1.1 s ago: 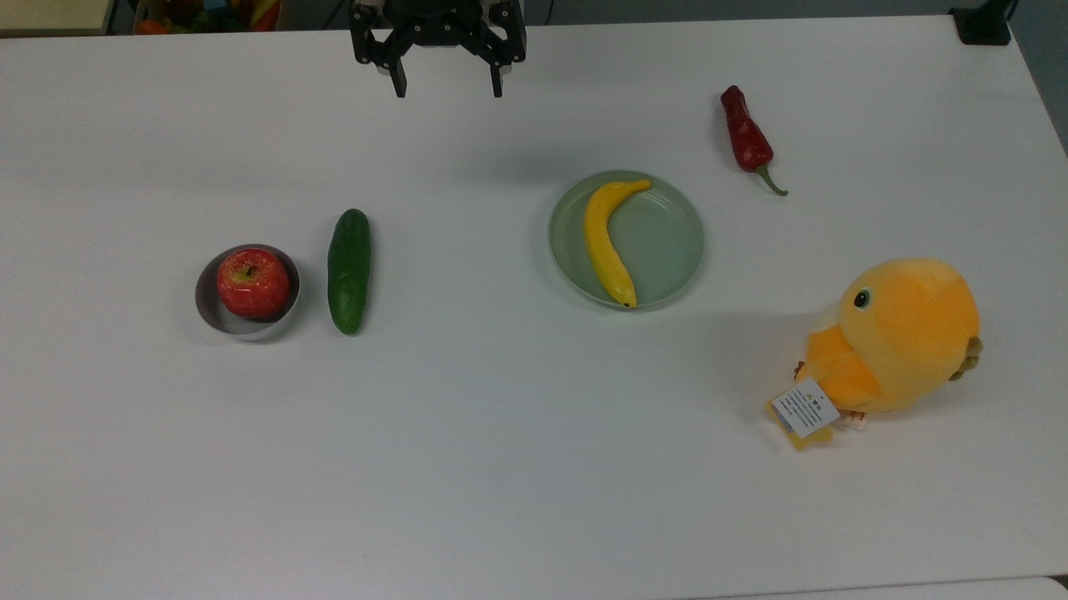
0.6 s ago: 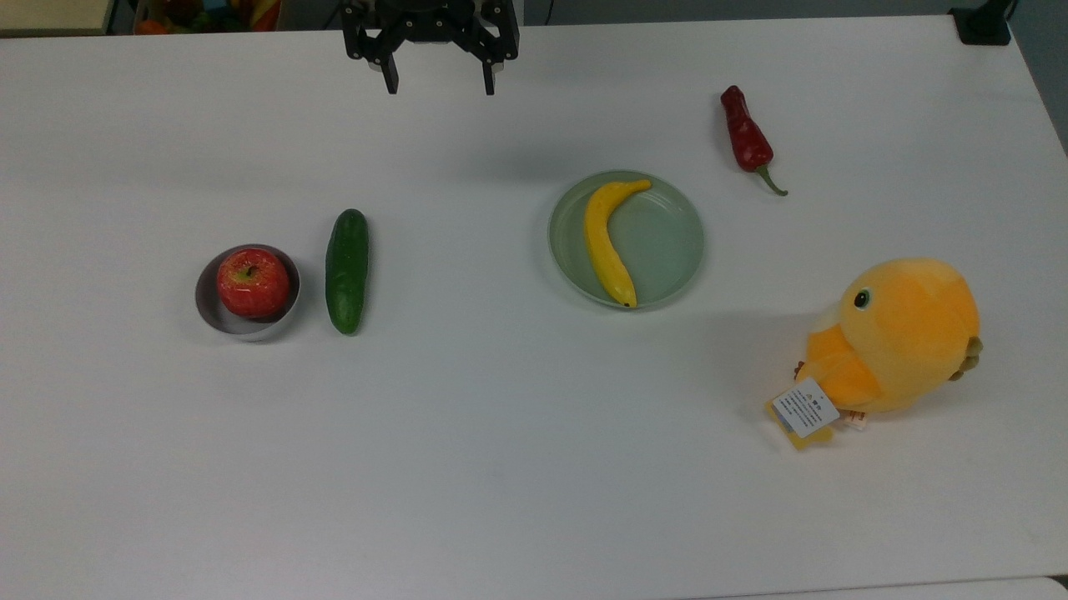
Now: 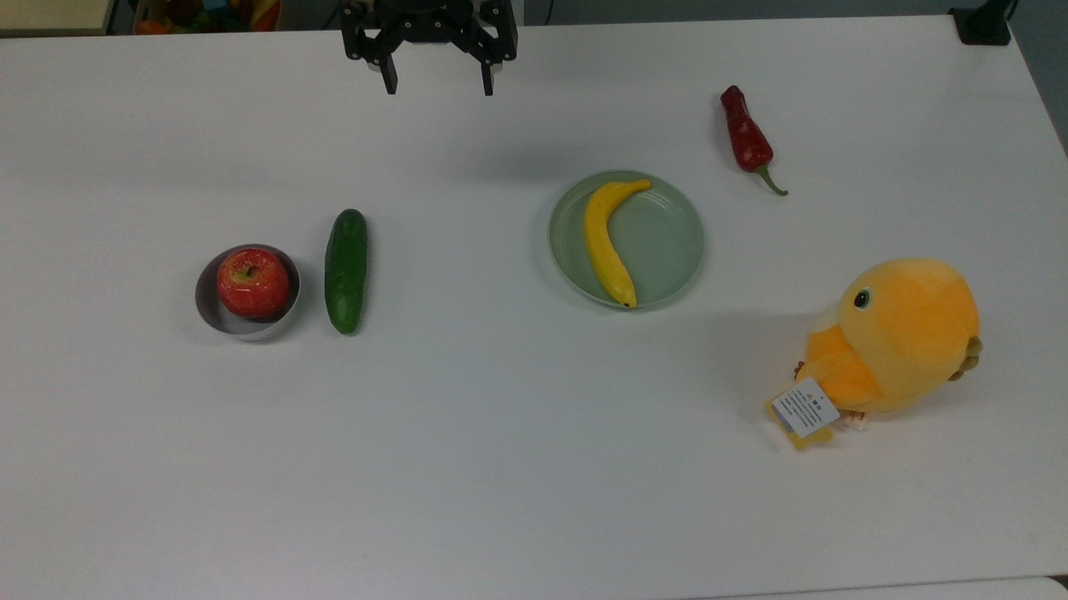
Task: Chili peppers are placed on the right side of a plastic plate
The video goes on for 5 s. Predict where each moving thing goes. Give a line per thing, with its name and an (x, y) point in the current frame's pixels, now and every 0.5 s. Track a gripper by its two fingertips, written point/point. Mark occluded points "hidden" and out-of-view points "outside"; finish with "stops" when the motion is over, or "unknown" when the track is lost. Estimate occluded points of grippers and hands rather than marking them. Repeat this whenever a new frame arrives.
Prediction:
red chili pepper: (749, 138) (749, 138) (749, 138) (749, 138) (749, 138) (749, 138) (749, 138) (750, 139) (749, 146) (713, 185) (603, 231)
black two-finger gripper: (390, 92)/(489, 93) (409, 113)/(506, 113) (511, 117)/(605, 109) (664, 114)/(748, 94) (713, 122)/(789, 98) (717, 131)/(787, 106) (719, 141)/(778, 118) (729, 148)/(771, 130) (733, 156)/(762, 141) (693, 191)/(727, 179) (584, 236)/(619, 229)

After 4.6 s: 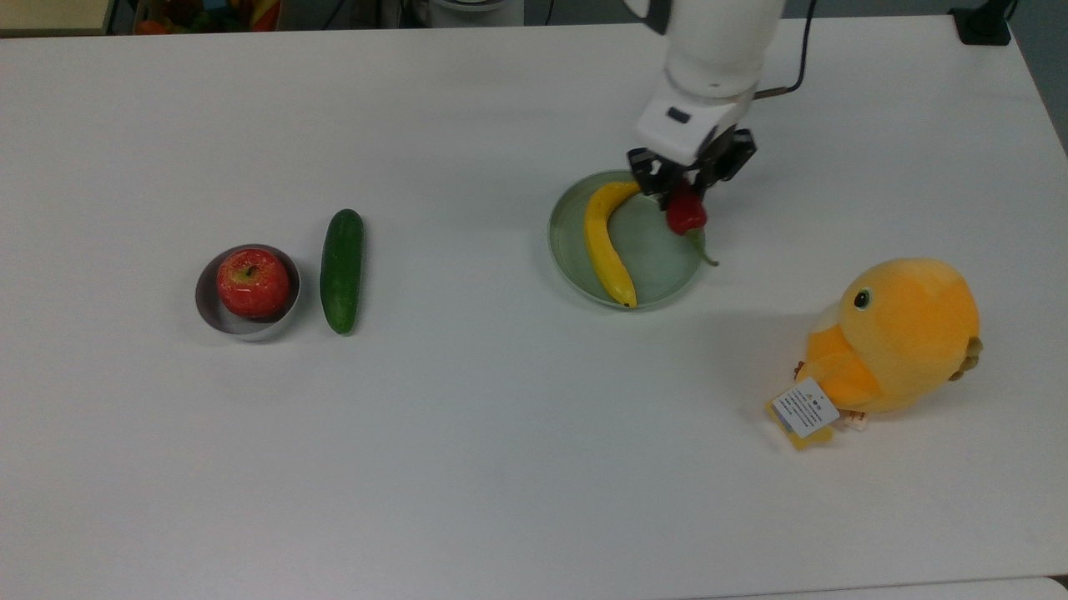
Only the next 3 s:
red chili pepper: (683, 200) (574, 243) (546, 249) (527, 252) stops
black two-finger gripper: (664, 207)/(698, 195) (555, 246)/(591, 241) (527, 253)/(564, 247) (503, 254)/(548, 248) (468, 236)/(550, 231) (443, 164)/(536, 170) (383, 96)/(481, 112)

